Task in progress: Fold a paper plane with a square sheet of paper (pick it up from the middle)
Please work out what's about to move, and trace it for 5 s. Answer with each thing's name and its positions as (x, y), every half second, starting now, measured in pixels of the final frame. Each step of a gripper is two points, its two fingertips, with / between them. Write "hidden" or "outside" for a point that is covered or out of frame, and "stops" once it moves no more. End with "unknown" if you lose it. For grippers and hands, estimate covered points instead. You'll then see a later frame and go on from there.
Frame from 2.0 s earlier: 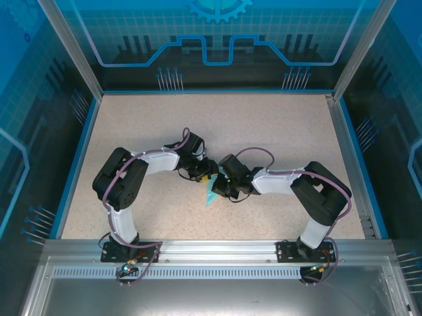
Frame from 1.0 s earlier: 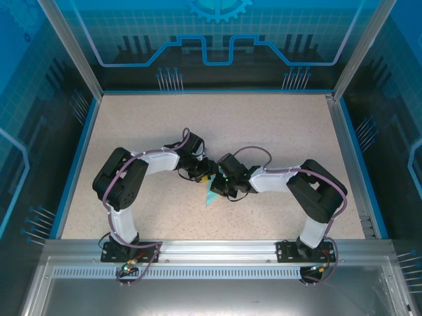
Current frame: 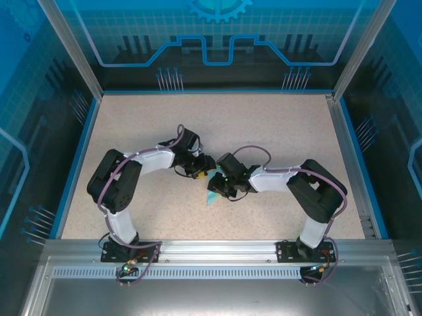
robot's left gripper: (206, 174)/(214, 170) (193, 168)/(201, 162) (194, 177)/(199, 173) (206, 182)/(206, 182) (209, 188)/(209, 188) stops
robot's right gripper: (210, 189)/(215, 191) (207, 187)/(215, 191) (211, 189)/(214, 191) (214, 191)/(214, 191) (214, 191)/(214, 191) (214, 191)/(214, 191) (218, 187)/(218, 187) (217, 191)/(217, 191) (228, 184)/(228, 184) (221, 180)/(221, 180) (226, 182)/(226, 182)

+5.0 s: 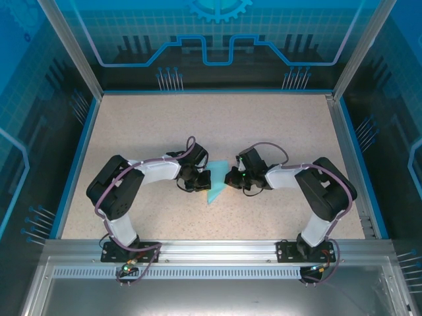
robot's left gripper: (207, 189)/(207, 189) (207, 189)/(207, 189) (207, 189)/(207, 189) (207, 189)/(207, 189) (207, 189)/(207, 189) (207, 189)/(207, 189) (208, 188)/(208, 188) (207, 195)/(209, 194) (212, 199)/(212, 199) stops
robot's right gripper: (226, 182)/(226, 182) (221, 185)/(221, 185) (211, 196)/(211, 196) (210, 198)/(210, 198) (207, 203)/(207, 203) (216, 189)/(216, 189) (220, 189)/(220, 189) (219, 189)/(219, 189) (219, 189)/(219, 189) (218, 188)/(218, 188) (213, 194)/(213, 194)

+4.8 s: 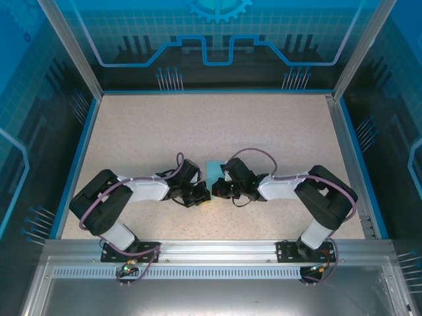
robot's left gripper: (209, 201)/(209, 201) (209, 201)/(209, 201) (209, 201)/(209, 201) (209, 201)/(209, 201) (209, 201)/(209, 201) (207, 205)/(207, 205) (208, 196)/(208, 196) (211, 185)/(211, 185) (207, 184)/(207, 184) stops
robot's right gripper: (212, 192)/(212, 192) (214, 193)/(214, 193) (226, 182)/(226, 182) (220, 183)/(220, 183) (214, 190)/(214, 190) (215, 190)/(215, 190) (217, 179)/(221, 181) (230, 181)/(238, 185) (225, 181)/(232, 185) (221, 181)/(227, 184) (217, 180)/(220, 182)

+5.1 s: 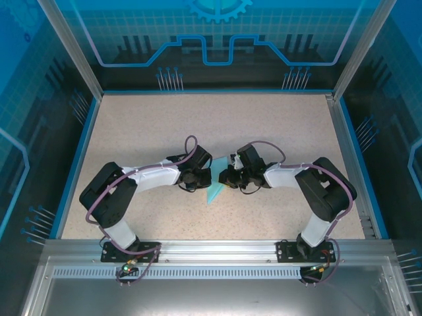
light blue folded paper: (218, 176) (224, 163) (229, 175) (228, 180) stops
robot's left gripper: (206, 184)/(206, 184) (200, 172)/(204, 172) (202, 178)/(208, 179) (202, 180)/(217, 188) (209, 182)/(220, 191) (212, 188)/(218, 194) (214, 188)/(215, 190) (215, 190)/(217, 193) (216, 191)/(218, 192) stops
robot's right gripper: (218, 181)/(220, 182) (224, 168)/(224, 169) (228, 172)/(228, 172) (226, 181)/(227, 181) (224, 183)/(225, 184) (222, 180)/(224, 182) (224, 179)/(226, 182) (223, 181)/(225, 182) (223, 173)/(233, 181) (228, 179)/(236, 183) (222, 178)/(231, 183)

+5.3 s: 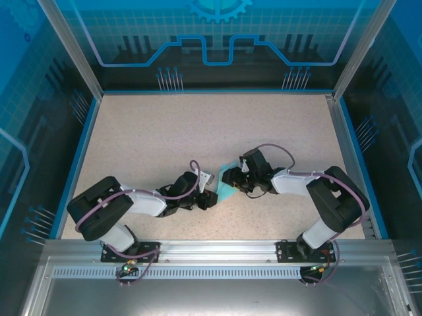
robot's left gripper: (214, 196)/(218, 197) (213, 196)/(216, 198) (213, 199)/(215, 200) (212, 200)/(216, 201) (212, 199)/(215, 200) (213, 201)/(214, 201) (213, 197)/(218, 198) (216, 194)/(220, 194) (220, 193)/(222, 193) (219, 192)/(221, 192) (215, 188)/(220, 188)

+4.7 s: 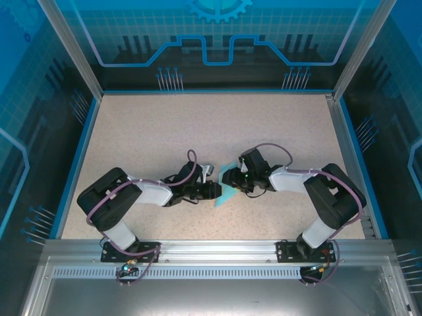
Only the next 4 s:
robot's left gripper: (218, 192)/(222, 192) (212, 187)/(217, 186) (217, 186)/(220, 185) (219, 186)/(219, 186) (219, 188)/(219, 188) (218, 189)/(218, 189) (218, 190)/(218, 190) (218, 188)/(218, 188) (217, 181)/(217, 181)

